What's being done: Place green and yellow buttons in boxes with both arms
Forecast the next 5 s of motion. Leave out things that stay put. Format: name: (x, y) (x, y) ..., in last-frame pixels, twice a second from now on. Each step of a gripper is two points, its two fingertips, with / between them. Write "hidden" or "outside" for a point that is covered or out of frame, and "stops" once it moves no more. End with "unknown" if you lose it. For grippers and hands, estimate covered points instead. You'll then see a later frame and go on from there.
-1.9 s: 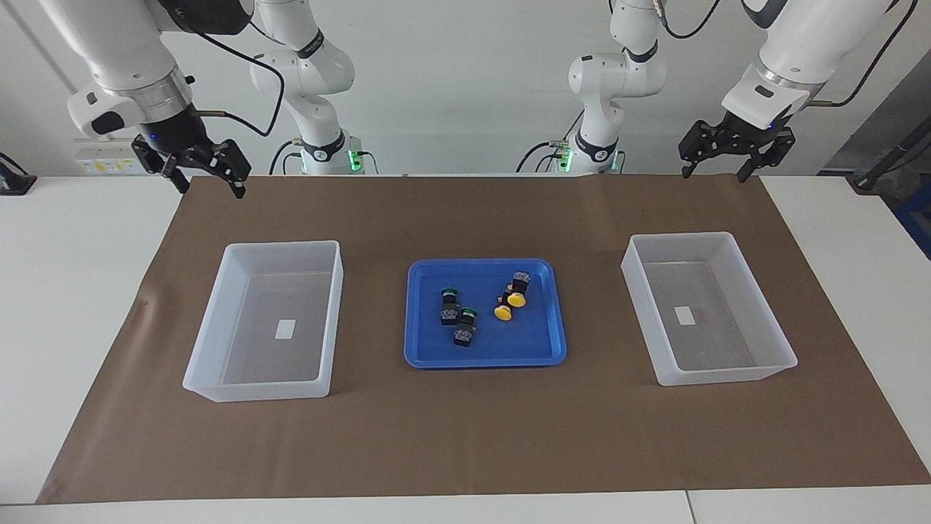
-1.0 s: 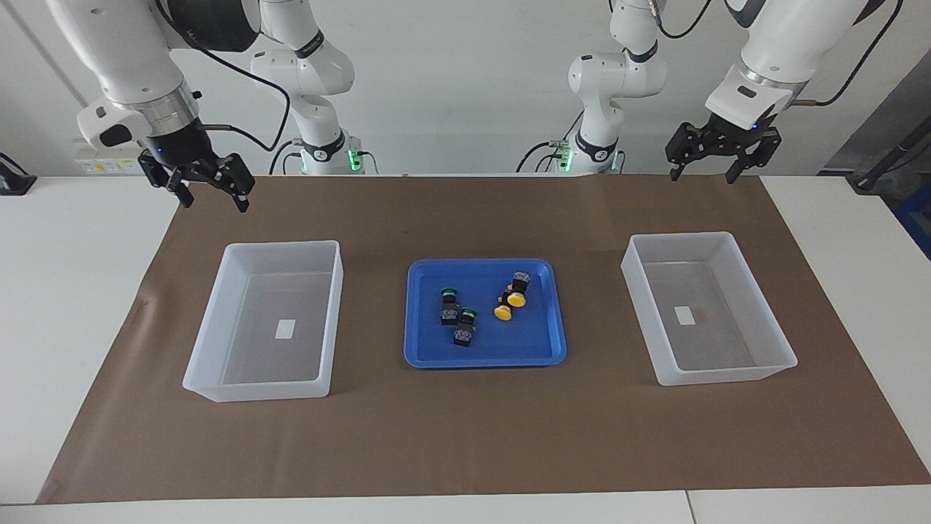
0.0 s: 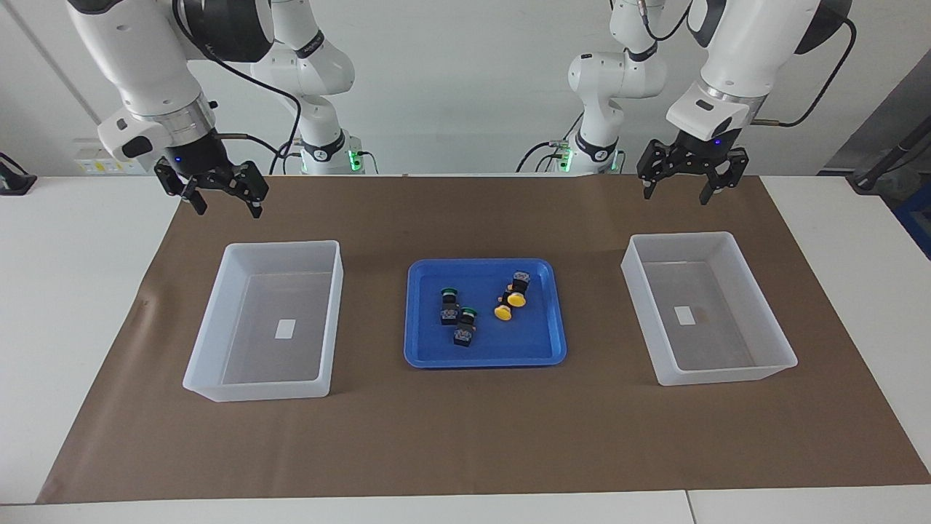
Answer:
yellow push button: (518, 290) (518, 290) (518, 290) (518, 290) (518, 290) (518, 290) (531, 288) (592, 296) (695, 324) (704, 337) (706, 349)
robot's left gripper: (650, 196)/(702, 200) (616, 217)/(665, 223) (552, 246)/(597, 253) (525, 263)/(566, 269) (507, 280)/(545, 285) (504, 282)/(536, 286) (514, 285)/(531, 287) (580, 288)/(599, 288) (684, 314)/(704, 314) (703, 329)/(722, 328) (689, 349)/(707, 349)
robot's right gripper: (203, 210)/(255, 214) (201, 212)/(252, 215) (200, 212)/(251, 216) (199, 212)/(250, 216) (199, 212)/(250, 216) (199, 212)/(250, 216) (200, 212)/(250, 217) (262, 251)/(311, 254) (370, 299)/(415, 299) (424, 325)/(466, 323) (435, 336)/(477, 333)

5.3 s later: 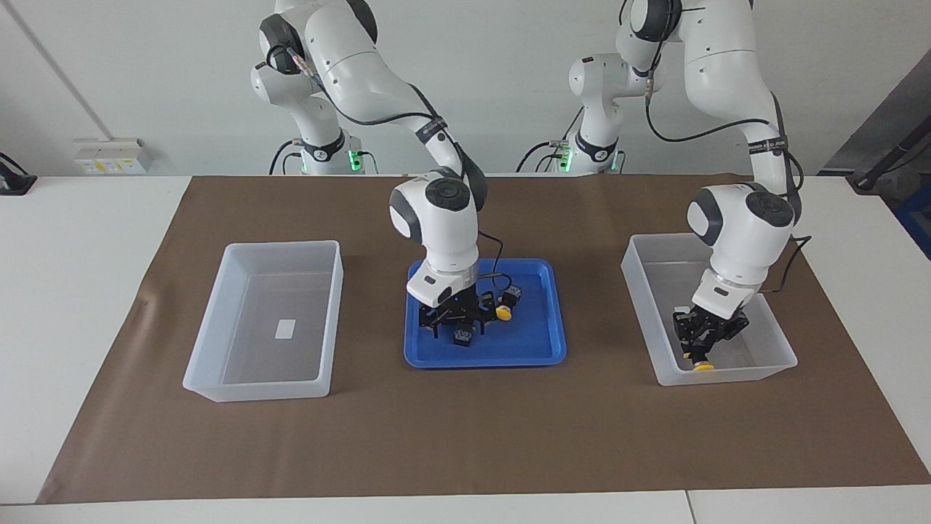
yellow push button: (506, 303) (506, 303) (506, 303) (506, 303) (506, 303) (506, 303) (506, 303) (512, 303) (564, 308) (653, 317) (719, 322)
green push button: (464, 327) (465, 325) (449, 311) (356, 285) (259, 274) (224, 268) (221, 267) (246, 295) (265, 314) (275, 320) (281, 323)
robot's left gripper: (689, 354)/(707, 353) (690, 358)/(717, 355) (695, 350)/(737, 346) (669, 307)/(715, 307) (575, 293)/(620, 302) (512, 289)/(552, 299) (492, 297)/(529, 307) (501, 300)/(519, 305) (548, 290)/(567, 292) (630, 308)/(649, 306) (708, 316)/(727, 314)
robot's right gripper: (443, 338)/(483, 334) (456, 340)/(475, 338) (454, 328)/(473, 326) (350, 297)/(372, 297) (244, 284)/(266, 283) (206, 277)/(229, 274) (211, 278)/(233, 275) (245, 317)/(265, 315) (259, 328)/(279, 327) (241, 323)/(286, 320) (241, 309)/(288, 305)

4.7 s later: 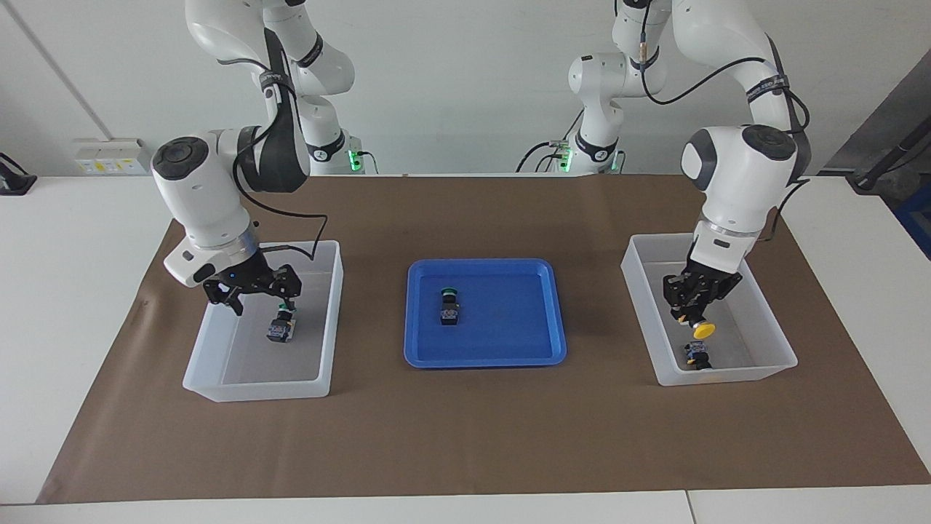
yellow push button: (698, 322) (730, 326) (739, 339) (734, 354) (733, 357) (722, 356) stops
green push button: (449, 306) (449, 306) (449, 306) (449, 306) (449, 306) (443, 307) (395, 295) (304, 296) (248, 306) (256, 320) (255, 320)
robot's left gripper: (677, 316)/(696, 313) (721, 317)/(741, 315) (717, 336)/(737, 336) (717, 351)/(736, 350) (718, 353)/(737, 352) (716, 356)/(748, 355) (711, 351)/(755, 350) (697, 304)/(745, 305) (664, 242)/(712, 246) (682, 217)/(733, 220) (687, 207)/(738, 210)
robot's right gripper: (241, 312)/(288, 308) (256, 307)/(303, 304) (333, 291)/(378, 292) (410, 287)/(451, 287) (428, 305)/(467, 303) (433, 311)/(452, 310) (393, 294)/(413, 294) (277, 297)/(300, 294) (234, 309)/(255, 305) (240, 318)/(268, 313) (227, 309)/(274, 305)

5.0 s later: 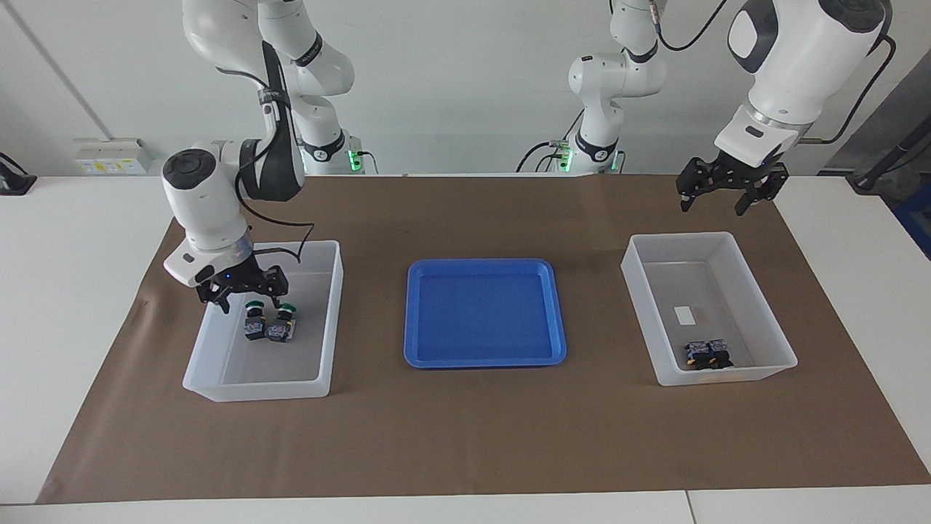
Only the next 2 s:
robot's left gripper: (687, 206)/(738, 208) (695, 202)/(745, 204) (701, 200)/(751, 201) stops
robot's right gripper: (226, 306)/(273, 302) (203, 255)/(253, 262) (171, 206)/(222, 216) (161, 184)/(213, 192) (162, 184)/(214, 192)

